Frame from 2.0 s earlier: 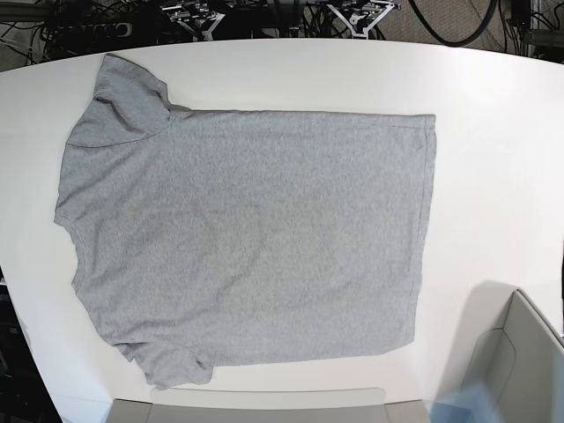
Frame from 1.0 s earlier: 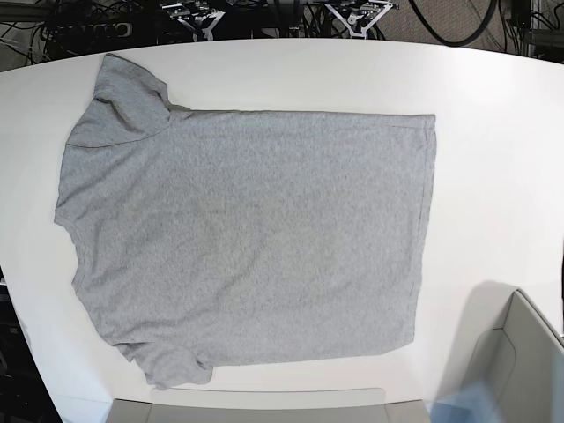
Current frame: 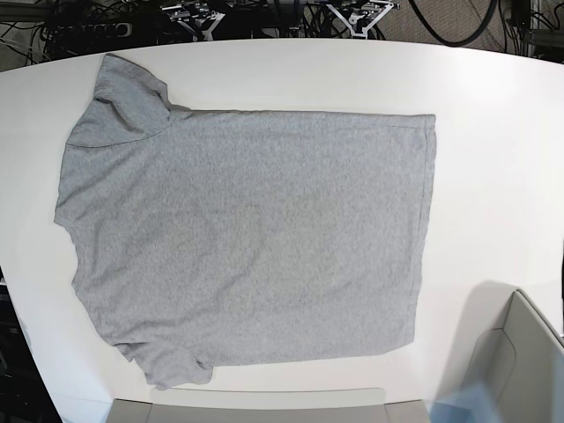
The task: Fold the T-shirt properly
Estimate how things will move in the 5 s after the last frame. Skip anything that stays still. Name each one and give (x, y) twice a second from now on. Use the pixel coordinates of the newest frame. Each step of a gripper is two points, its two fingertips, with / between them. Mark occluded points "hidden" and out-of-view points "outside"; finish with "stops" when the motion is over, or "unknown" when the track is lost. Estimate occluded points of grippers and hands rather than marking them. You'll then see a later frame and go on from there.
robot's left gripper: (345, 6)/(345, 6) (346, 5)/(346, 5) outside outside (404, 20)/(396, 20) (412, 81)/(397, 80) (409, 95)/(394, 94) (408, 103)/(393, 102) (409, 106)/(395, 105) (401, 106)/(387, 105) (391, 105)/(376, 104)
robot's right gripper: (208, 15)/(208, 15) (199, 8)/(199, 8) outside outside (161, 7)/(152, 8) (120, 50)/(103, 50) (101, 103)/(88, 99) (85, 107)/(71, 103) (76, 103)/(62, 97) (90, 99)/(76, 92) (88, 102)/(73, 96)

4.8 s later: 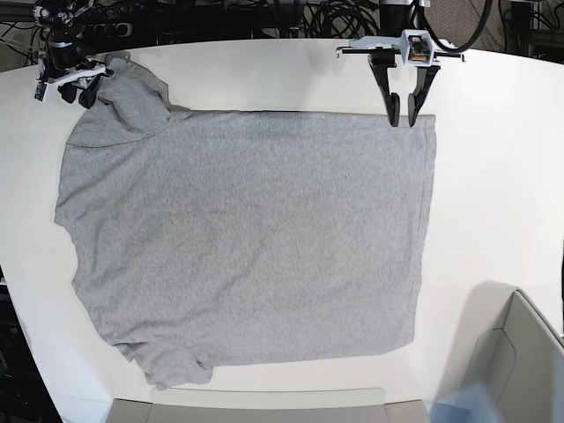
robot's left gripper: (391, 105)/(376, 104) (391, 104)/(376, 103) (391, 104)/(376, 103) (362, 111)/(348, 108) (364, 111)/(350, 109) (363, 111)/(349, 109) (364, 110)/(350, 108) (364, 110)/(350, 108) (365, 110)/(352, 108) (366, 110)/(352, 107) (432, 113)/(416, 120)
robot's right gripper: (89, 97)/(75, 91) (87, 112)/(73, 106) (88, 119)/(73, 113) (89, 107)/(74, 102) (86, 81)/(70, 76) (89, 88)/(71, 85) (125, 89)/(106, 89) (105, 78)/(88, 75) (122, 90)/(105, 88) (159, 92)/(157, 92) (133, 89)/(132, 89)

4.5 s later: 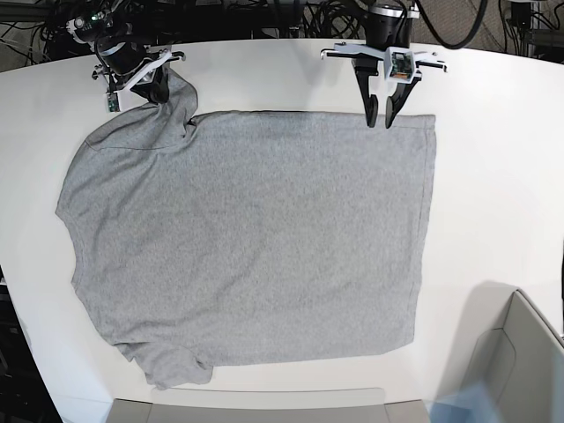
grey T-shirt: (243, 231) (242, 231) (242, 231) (241, 231) (241, 224) (240, 216) (241, 217) (243, 231) (245, 242) (245, 247) (246, 250)
robot's left gripper: (366, 110)/(352, 107) (432, 113)/(416, 120) (440, 111)/(426, 120) (418, 112)/(403, 119) (399, 123)/(398, 124) (424, 119)/(422, 119) (429, 135)/(427, 136) (436, 167)/(435, 167) (425, 187)/(424, 187) (431, 209)/(429, 210) (426, 213)/(424, 214)
robot's right gripper: (159, 92)/(157, 92) (133, 89)/(132, 89) (134, 89)/(132, 89) (134, 89)/(132, 89) (117, 91)/(116, 91) (78, 99)/(76, 98) (44, 124)/(43, 123) (60, 171)/(58, 171) (71, 198)/(69, 198) (102, 227)/(101, 227) (112, 251)/(111, 251)

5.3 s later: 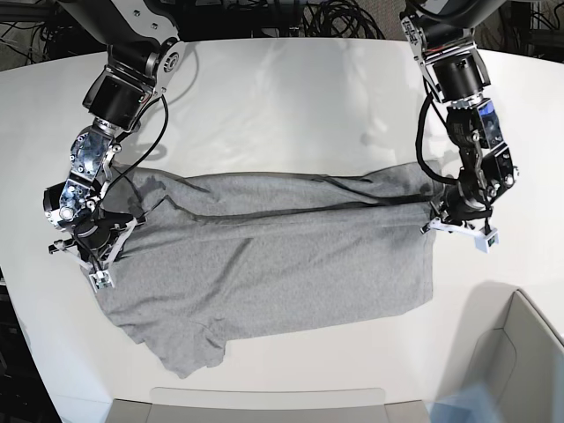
grey T-shirt: (247, 251) (247, 251) (247, 251) (247, 251) (244, 250) (242, 236) (257, 207) (257, 184) (257, 161) (256, 157) (256, 157)
robot's left gripper: (430, 222)/(428, 223) (451, 235)/(438, 241) (435, 186)/(418, 191) (419, 178)/(403, 181) (406, 175)/(404, 175) (421, 153)/(419, 153) (450, 102)/(448, 102) (463, 93)/(460, 93) (488, 96)/(468, 92) (487, 94)/(466, 90) (473, 147)/(450, 144)
robot's right gripper: (109, 256)/(108, 256) (102, 270)/(79, 272) (86, 214)/(64, 215) (80, 191)/(60, 191) (77, 182)/(72, 182) (77, 151)/(76, 152) (84, 117)/(83, 117) (79, 90)/(77, 90) (64, 86)/(63, 86) (49, 96)/(34, 95) (55, 212)/(38, 211)

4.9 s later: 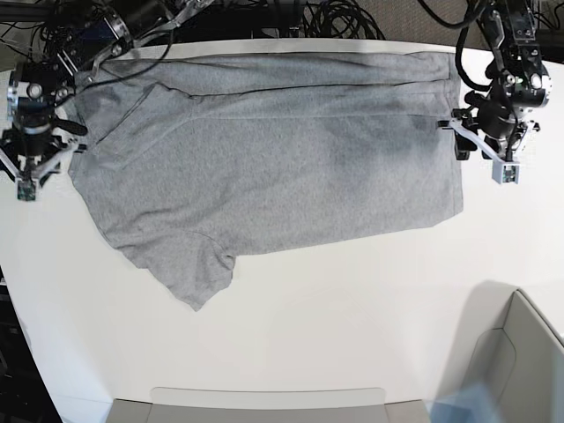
grey T-shirt: (256, 157) (256, 157) (259, 152) (260, 151) (259, 151) (259, 151) (259, 151) (259, 151) (258, 151) (262, 157) (270, 172)
robot's left gripper: (475, 145)/(452, 142) (450, 164)/(428, 164) (442, 162)/(419, 162) (443, 162)/(420, 162) (443, 162)/(420, 162) (443, 162)/(420, 162) (443, 170)/(421, 170) (477, 218)/(454, 222) (468, 196)/(447, 192) (449, 205)/(429, 202) (441, 208)/(440, 208)
robot's right gripper: (32, 179)/(16, 176) (159, 248)/(145, 253) (138, 211)/(125, 216) (136, 260)/(118, 266) (136, 255)/(114, 259) (151, 244)/(130, 245) (187, 239)/(168, 242) (174, 237)/(155, 240) (166, 236)/(147, 239) (164, 237)/(148, 239) (160, 252)/(159, 252)

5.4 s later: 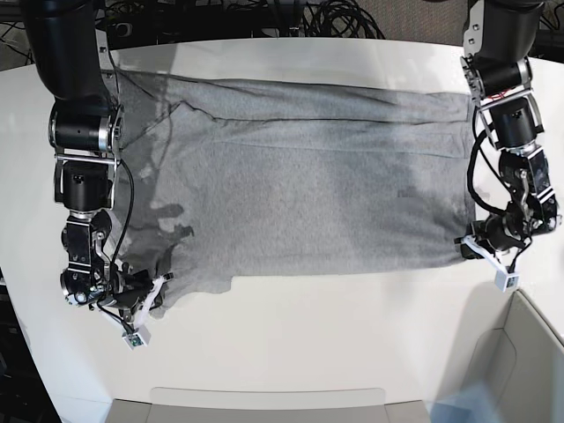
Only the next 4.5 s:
grey T-shirt: (277, 183) (277, 173) (277, 163) (275, 153) (271, 143) (268, 140) stops
robot's left gripper: (459, 247)/(458, 247) (457, 223)/(456, 223) (462, 204)/(461, 204) (462, 187)/(461, 187) (463, 175)/(462, 174) (469, 149)/(468, 148) (480, 146)/(462, 136) (489, 147)/(465, 134) (467, 133)/(446, 123) (448, 122)/(440, 118)
robot's right gripper: (152, 301)/(151, 301) (150, 287)/(148, 288) (131, 260)/(130, 261) (132, 227)/(130, 228) (108, 203)/(106, 203) (112, 160)/(110, 161) (123, 141)/(115, 146) (127, 139)/(110, 148) stops

